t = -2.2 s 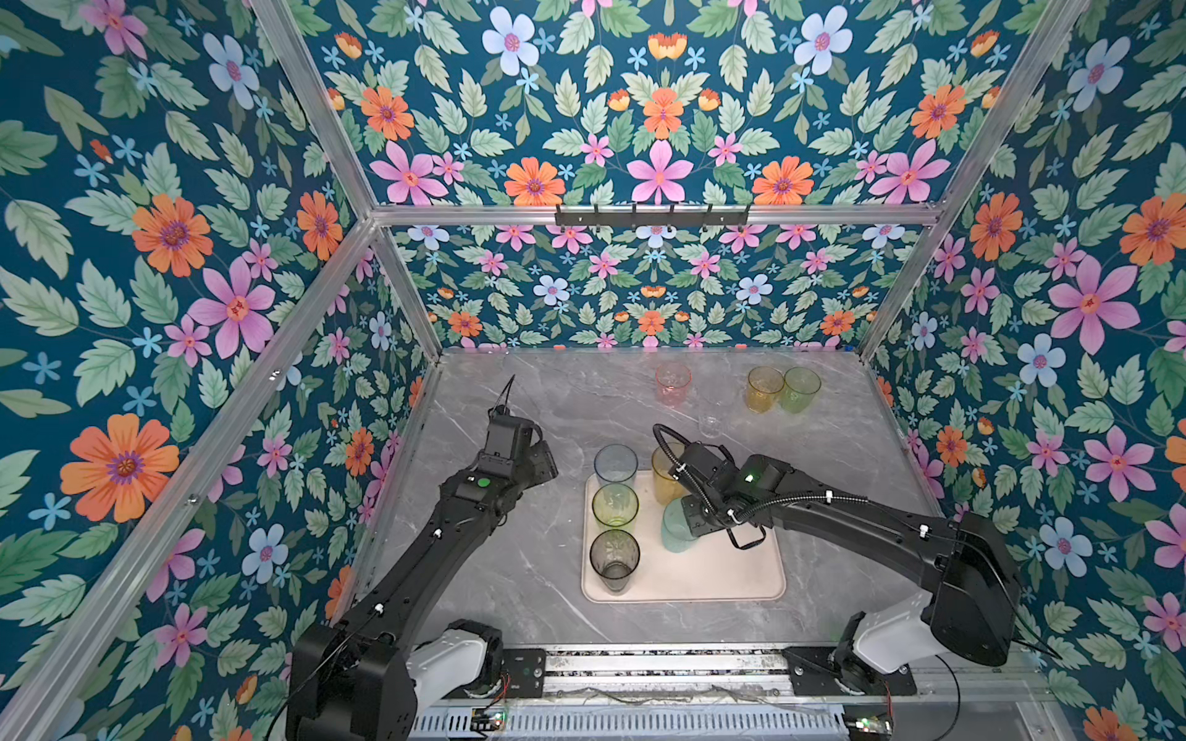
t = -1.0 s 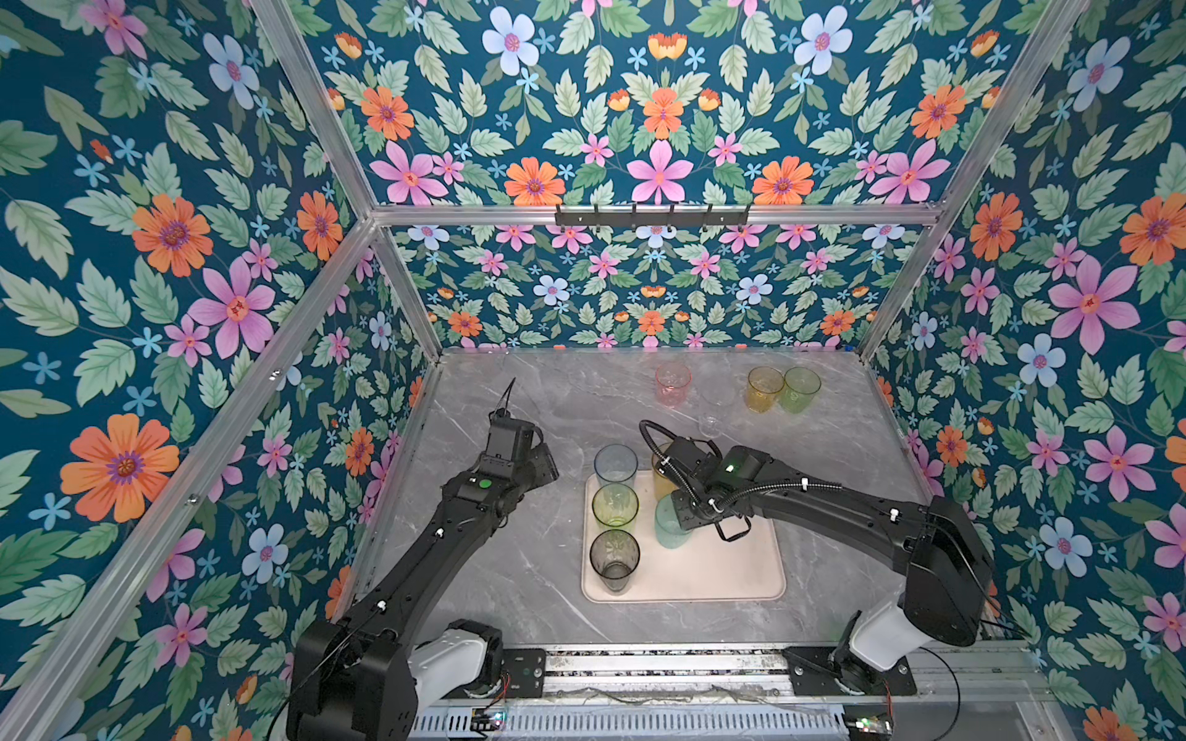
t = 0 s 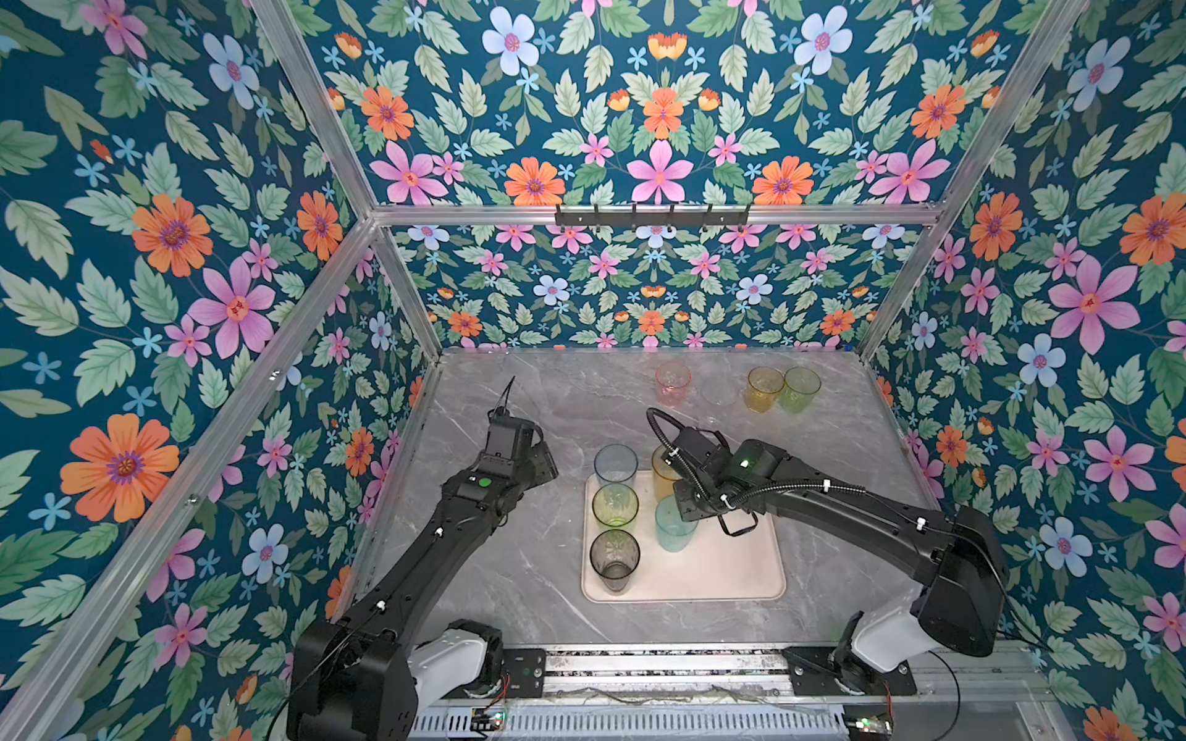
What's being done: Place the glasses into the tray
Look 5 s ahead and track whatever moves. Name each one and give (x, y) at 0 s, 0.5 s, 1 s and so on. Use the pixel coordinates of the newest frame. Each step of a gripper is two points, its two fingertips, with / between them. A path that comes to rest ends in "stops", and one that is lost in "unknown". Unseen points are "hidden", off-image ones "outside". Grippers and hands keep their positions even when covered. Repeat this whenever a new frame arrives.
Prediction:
right gripper: (682, 506)/(700, 511) (695, 484)/(713, 489) (727, 429)/(746, 433) (737, 405)/(755, 408) (739, 391)/(757, 395) (735, 391)/(753, 395) (731, 393)/(750, 397) (728, 396)/(747, 400) stops

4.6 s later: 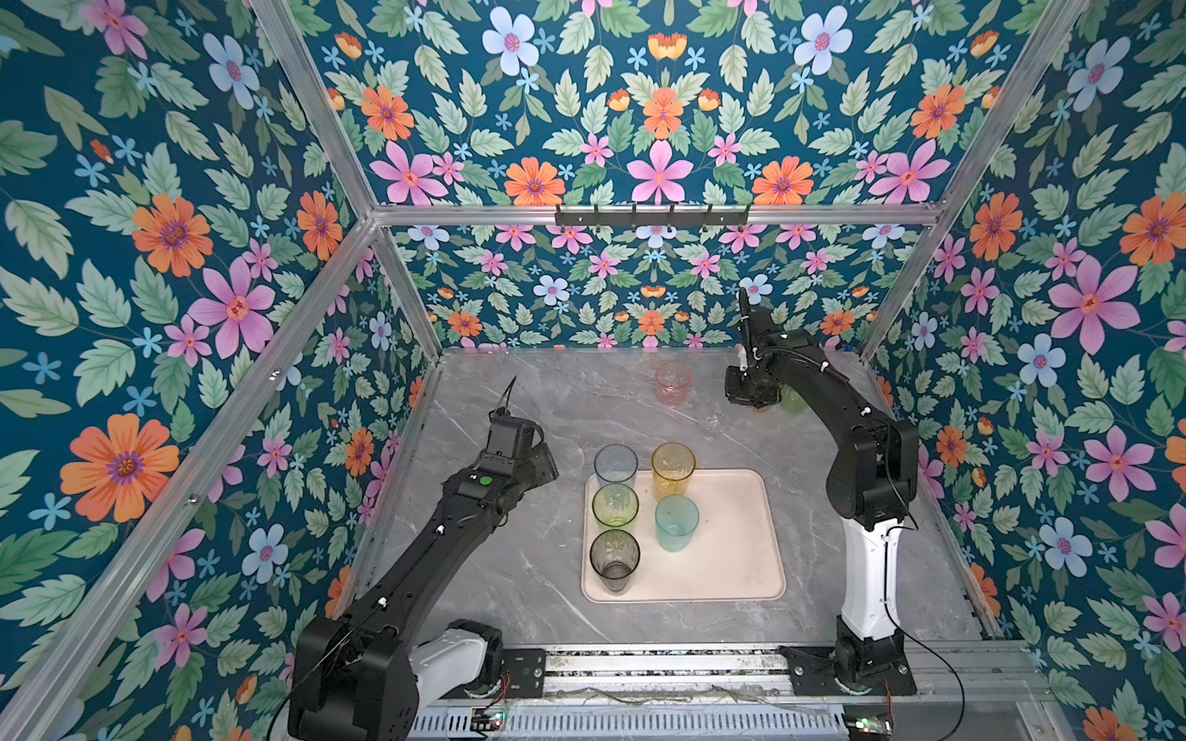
clear glass: (717, 408) (722, 410) (727, 413) (732, 441) (739, 480) (745, 514) (740, 540) (718, 557) (706, 562) (695, 565) (687, 567)
right gripper: (728, 400)/(738, 402) (735, 403)/(743, 405) (742, 405)/(749, 407) (747, 433)/(754, 435) (751, 476)/(758, 478) (755, 512)/(763, 514) (751, 537)/(758, 539) (730, 551)/(738, 555) (719, 556)/(726, 560) (708, 559)/(715, 562) (700, 559)/(707, 563)

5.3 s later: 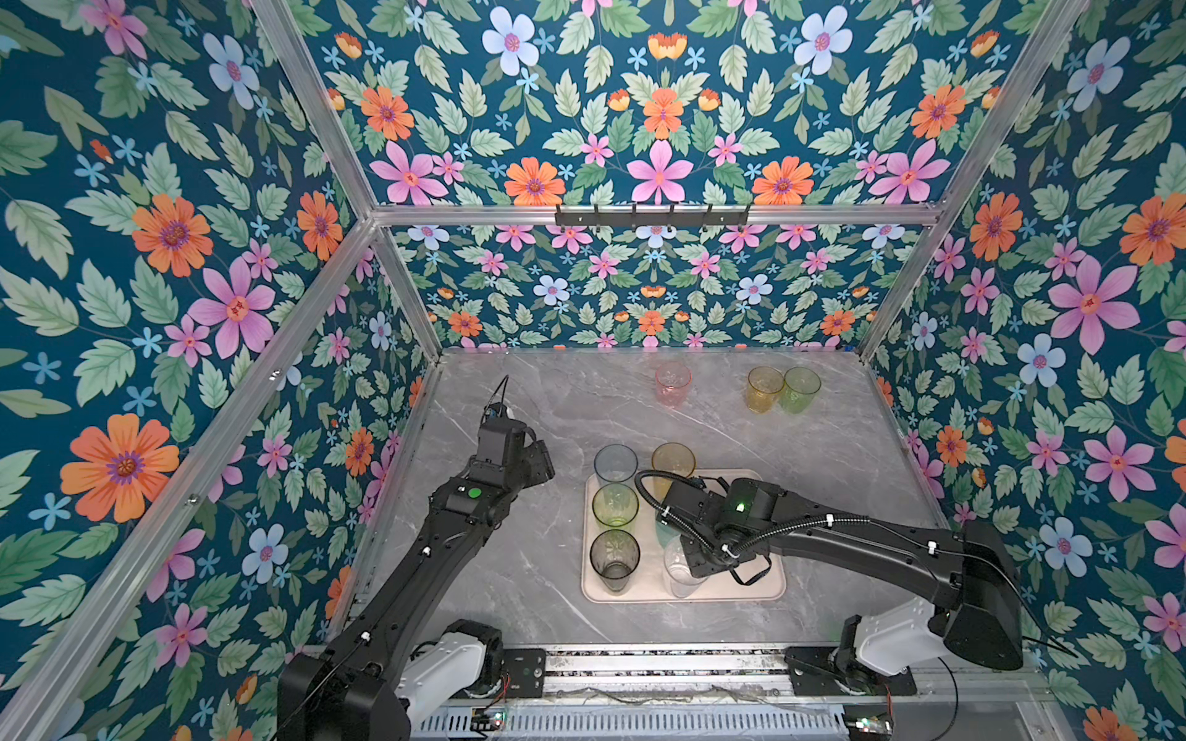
right gripper: (699, 559)/(706, 563) (695, 558)/(712, 563) (708, 541)/(726, 546) (726, 472)/(745, 476) (719, 411)/(738, 415) (701, 385)/(720, 389) (692, 380)/(711, 383) (687, 379)/(706, 383) (684, 378)/(703, 381) stops

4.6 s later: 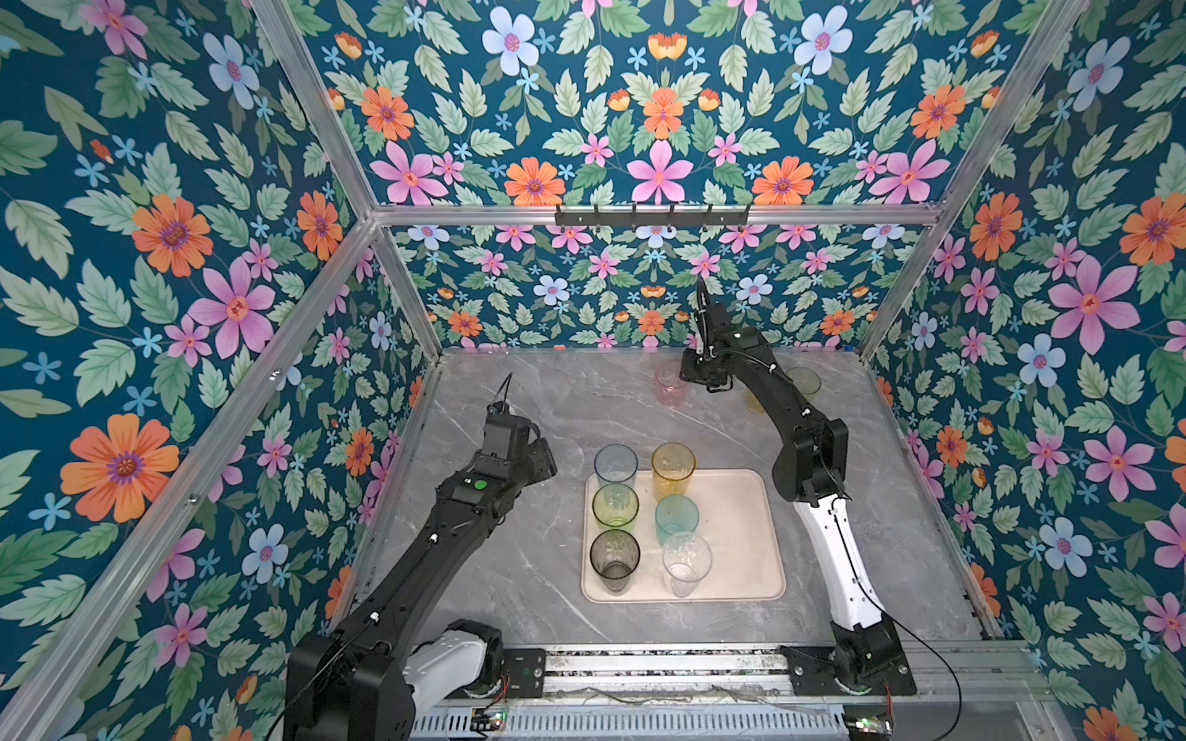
pink glass: (671, 383) (671, 383) (671, 383) (671, 387) (684, 372) (702, 395) (721, 418) (728, 453) (732, 475) stops
right gripper: (680, 376)/(699, 380) (680, 378)/(696, 382) (680, 380)/(693, 383) (682, 382)/(689, 383) (695, 367)/(702, 369) (716, 391)/(723, 393) (737, 416)/(744, 417) (744, 451)/(751, 453) (744, 473)/(752, 475) stops

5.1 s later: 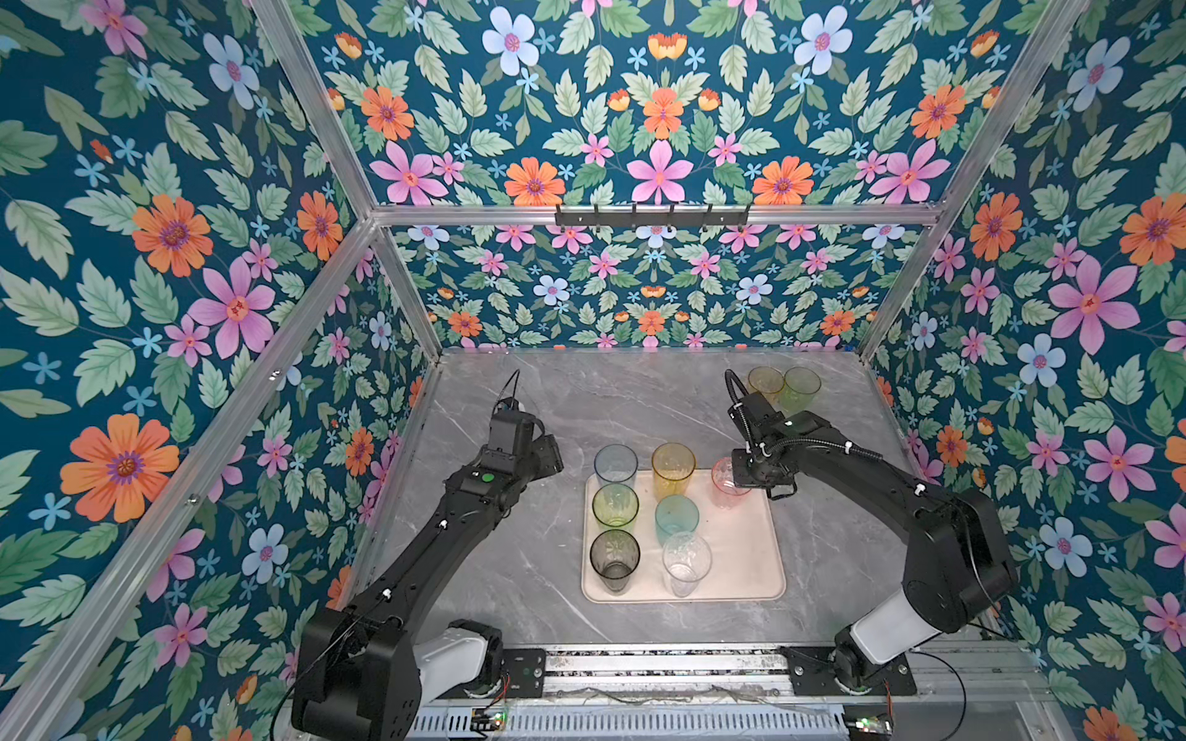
right gripper: (741, 478)/(749, 480) (738, 478)/(752, 482) (739, 472)/(756, 476) (741, 466)/(759, 470) (754, 428)/(772, 432) (762, 393)/(781, 396) (766, 376)/(784, 381) (769, 377)/(787, 383) stops

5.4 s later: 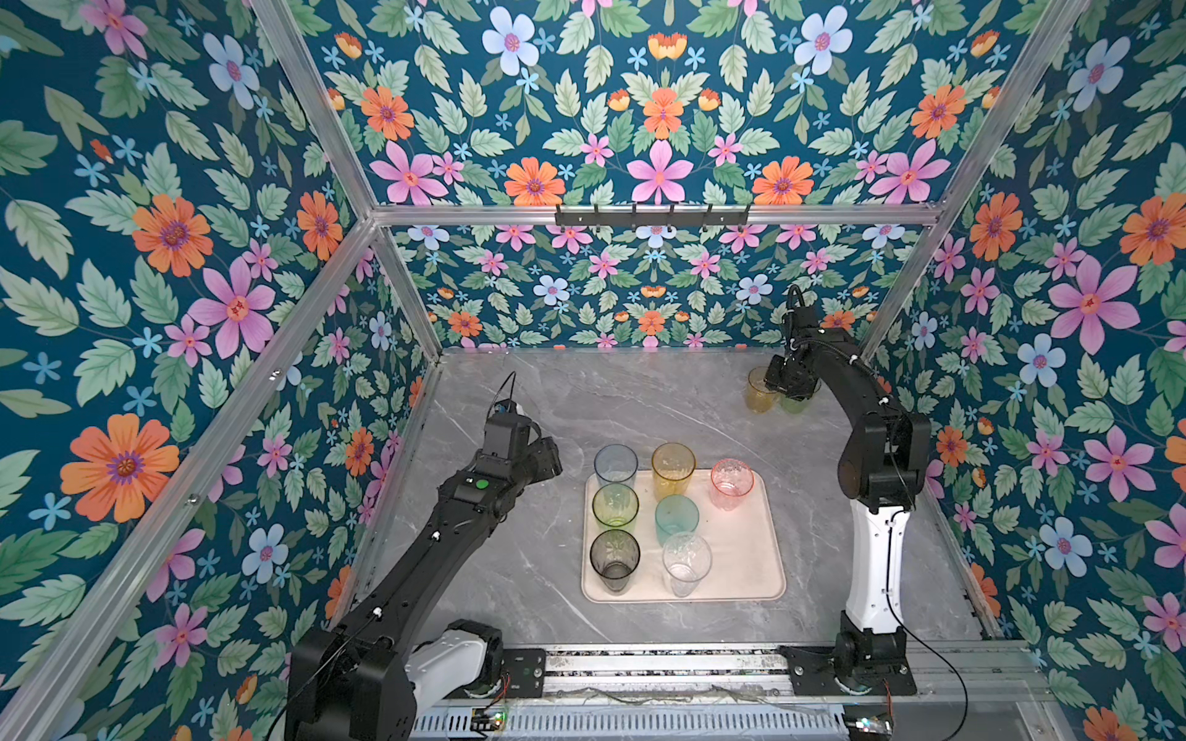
short amber glass: (764, 389) (764, 389) (762, 393) (758, 396) (755, 400) (754, 403) (754, 404) (755, 399) (764, 402) (777, 411) (784, 415)
right gripper: (765, 385)/(782, 391) (764, 389)/(780, 395) (764, 391)/(780, 396) (762, 391)/(778, 396) (762, 391)/(778, 396) (762, 392)/(776, 398) (764, 395)/(773, 400) (765, 391)/(772, 395) (773, 396)/(780, 399) (785, 406)/(793, 409) (793, 411)/(801, 415)

